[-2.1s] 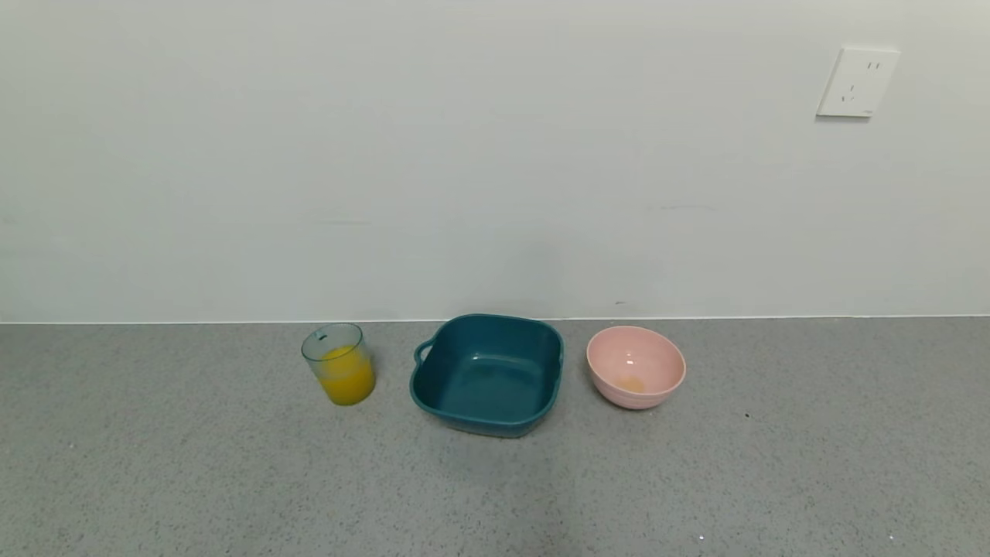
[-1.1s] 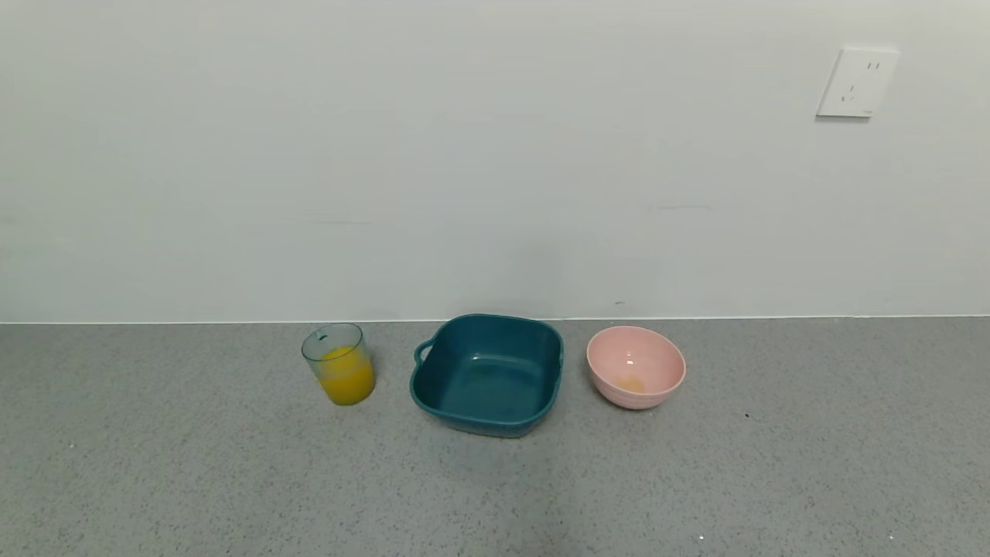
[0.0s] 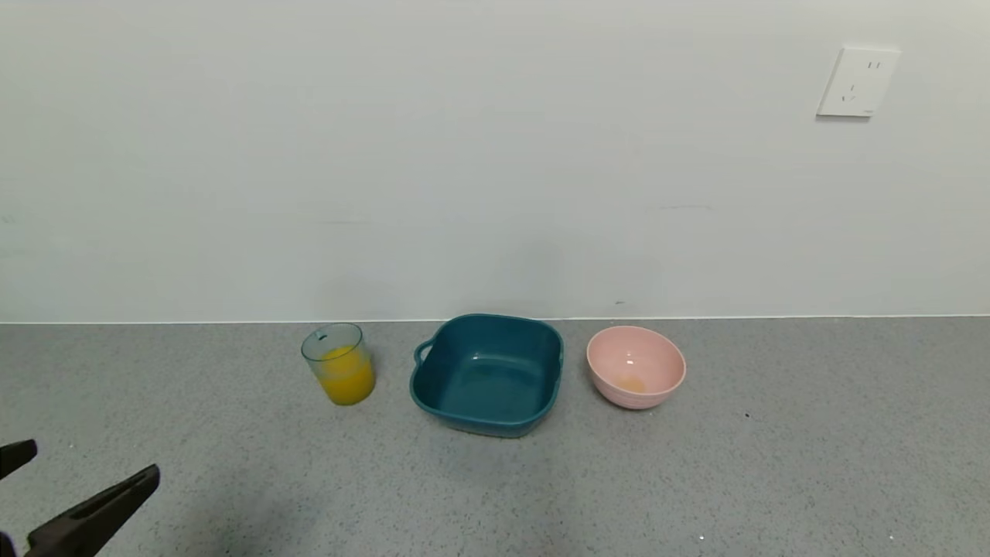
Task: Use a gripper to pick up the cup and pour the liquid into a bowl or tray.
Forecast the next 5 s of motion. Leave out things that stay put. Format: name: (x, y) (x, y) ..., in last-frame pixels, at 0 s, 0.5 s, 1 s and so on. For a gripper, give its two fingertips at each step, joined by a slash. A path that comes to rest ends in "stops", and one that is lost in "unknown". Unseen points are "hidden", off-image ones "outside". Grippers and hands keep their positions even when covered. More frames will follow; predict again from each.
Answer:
robot's left gripper: (28, 443)/(152, 460) (140, 444)/(239, 457) (204, 428)/(288, 438) (245, 416)/(319, 425) (284, 397)/(349, 403) (314, 380)/(374, 385) (309, 374)/(369, 378) (310, 364)/(368, 367) (314, 357)/(371, 360) stops

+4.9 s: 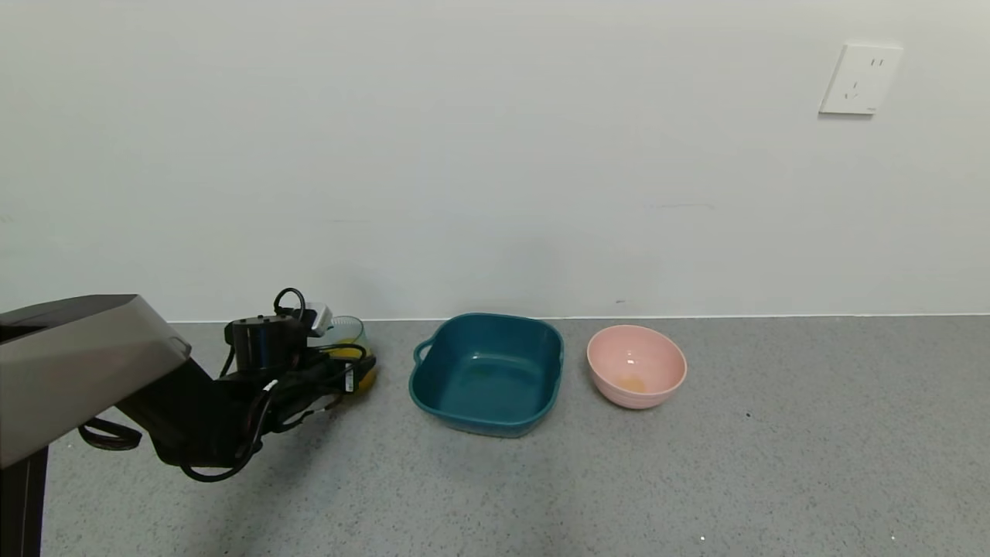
translucent blue cup: (343, 356) (340, 333) (336, 309) (347, 301) (371, 304) (385, 305) (413, 300) (432, 304) (440, 309) (443, 315) (445, 320)
robot's left gripper: (321, 355)/(365, 357) (310, 337)/(356, 339) (305, 302)/(352, 306) (320, 294)/(367, 306) (346, 291)/(390, 313) (360, 292)/(398, 321) (384, 280)/(418, 315) (401, 283)/(430, 321) (410, 286)/(432, 329) (408, 284)/(421, 330) (410, 284)/(413, 332)

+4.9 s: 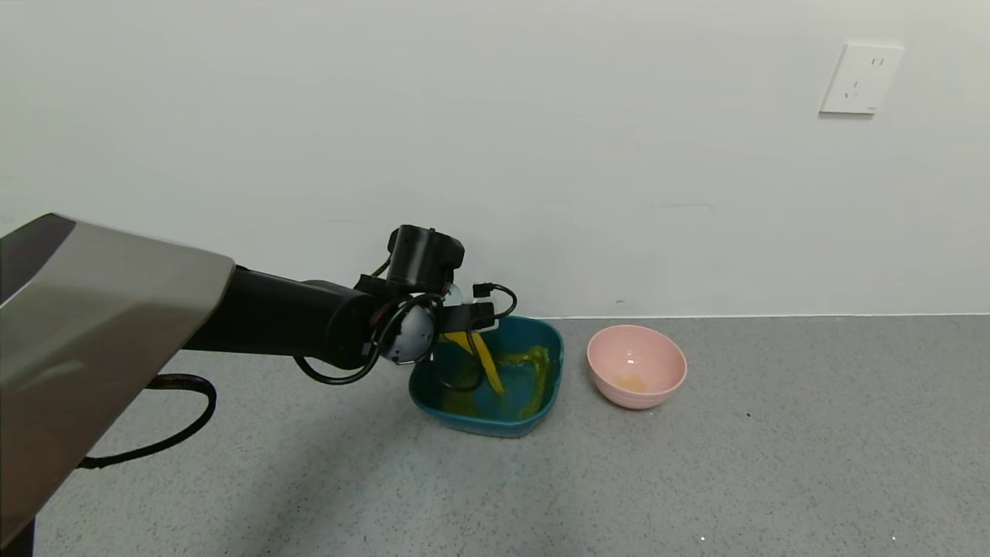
translucent blue cup: (445, 320) (444, 319) (439, 319) (433, 317) (427, 316) (409, 313) (359, 309) (320, 294) (317, 297) (321, 317) (333, 330)
robot's left gripper: (411, 285)/(415, 333) (407, 279)/(404, 327) (404, 274)/(394, 322) (406, 274)/(392, 323) (398, 270)/(389, 321) (382, 288)/(394, 340) (318, 283)/(353, 327) (282, 279)/(337, 304) (285, 292)/(341, 302) (292, 314)/(344, 320) (303, 329)/(353, 333)

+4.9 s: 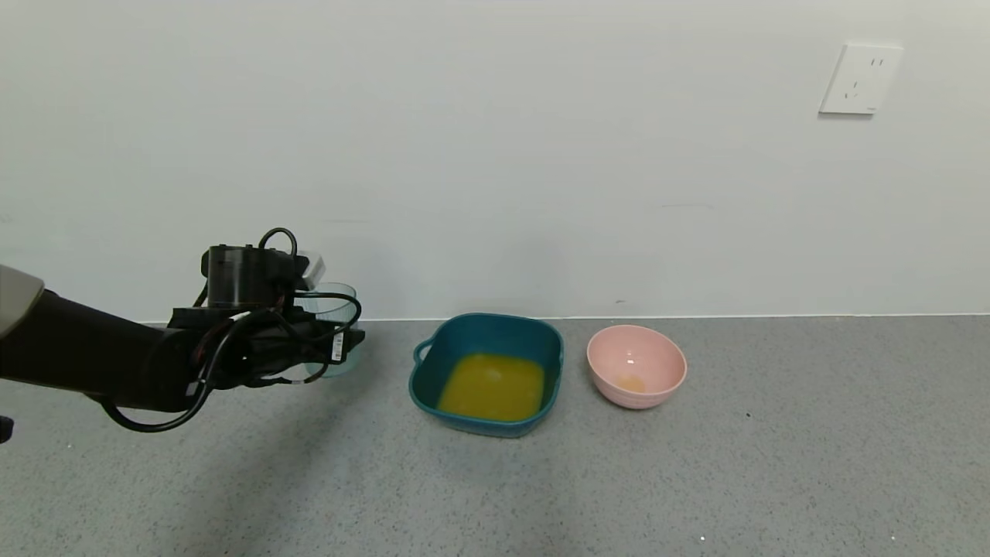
translucent blue cup: (331, 330) (346, 335) (351, 353) (353, 359) stops
robot's left gripper: (301, 327)/(351, 332) (317, 332)/(364, 336) (325, 350)/(371, 355) (327, 356)/(372, 360) (328, 358)/(372, 362) (328, 357)/(372, 362) (325, 358)/(375, 363) (322, 357)/(378, 362) (312, 352)/(373, 358) (278, 352)/(348, 358) (228, 373)/(312, 379)

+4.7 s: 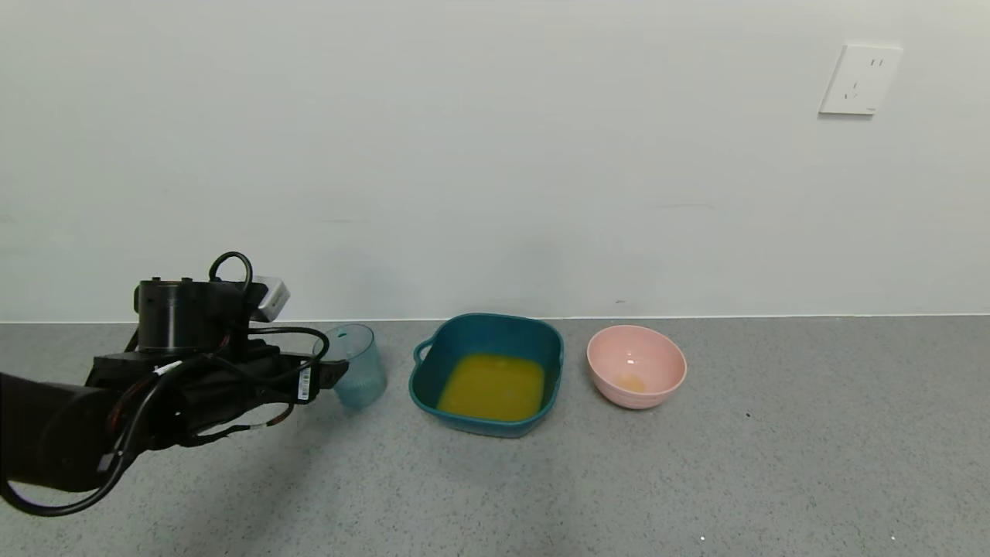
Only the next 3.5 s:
robot's left gripper: (261, 356)/(336, 362) (210, 386)/(298, 393) (133, 446)/(239, 453) (45, 520)/(168, 530) outside outside outside outside

